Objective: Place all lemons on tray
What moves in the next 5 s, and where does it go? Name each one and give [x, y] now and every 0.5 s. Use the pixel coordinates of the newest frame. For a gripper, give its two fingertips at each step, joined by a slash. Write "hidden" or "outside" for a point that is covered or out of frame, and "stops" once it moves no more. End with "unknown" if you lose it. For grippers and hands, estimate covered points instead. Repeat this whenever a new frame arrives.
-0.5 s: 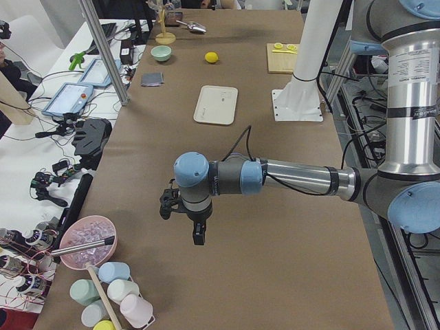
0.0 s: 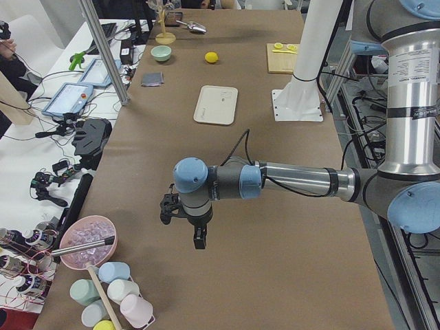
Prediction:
yellow lemon: [212, 58] [212, 58] [212, 58] [212, 58] [212, 58] [212, 58] [212, 58] [211, 58] [210, 59] [209, 63] [211, 71]
left gripper: [200, 249]/[200, 245] [199, 248]/[200, 245] [198, 246]/[199, 242] [193, 229]/[193, 226] [187, 212]/[186, 209] [186, 198]/[184, 194] [190, 185]/[186, 182] [194, 177]/[189, 173] [198, 180]/[193, 176] [202, 183]/[196, 177] [204, 185]/[200, 177]
right gripper: [213, 10]/[213, 8] [212, 18]/[212, 16] [211, 25]/[211, 23] [211, 38]/[210, 35] [210, 51]/[209, 47] [210, 59]/[208, 54] [210, 60]/[209, 55] [209, 61]/[209, 55] [208, 62]/[208, 56] [208, 66]/[208, 60] [211, 74]/[209, 68]

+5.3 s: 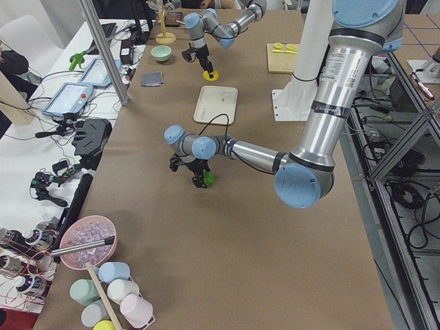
yellow lemon: [211, 75] [217, 81] [218, 84] [218, 86] [218, 88] [218, 88] [218, 88] hidden hidden hidden hidden
green lemon: [208, 178] [209, 175] [205, 157] [201, 137] [198, 121] hidden hidden hidden hidden [216, 107] [216, 106]
left gripper: [205, 187]/[201, 177] [207, 182]/[206, 172] [203, 163]/[203, 154] [198, 142]/[199, 134] [196, 125]/[198, 117] [203, 118]/[205, 110] [210, 112]/[211, 104] [205, 110]/[205, 102] [189, 111]/[188, 105] [173, 113]/[171, 108] [172, 150]/[169, 145]
right gripper: [212, 78]/[210, 72] [219, 84]/[217, 78] [216, 81]/[213, 76] [213, 77]/[208, 73] [211, 71]/[204, 68] [209, 56]/[205, 53] [208, 41]/[205, 39] outside outside outside outside

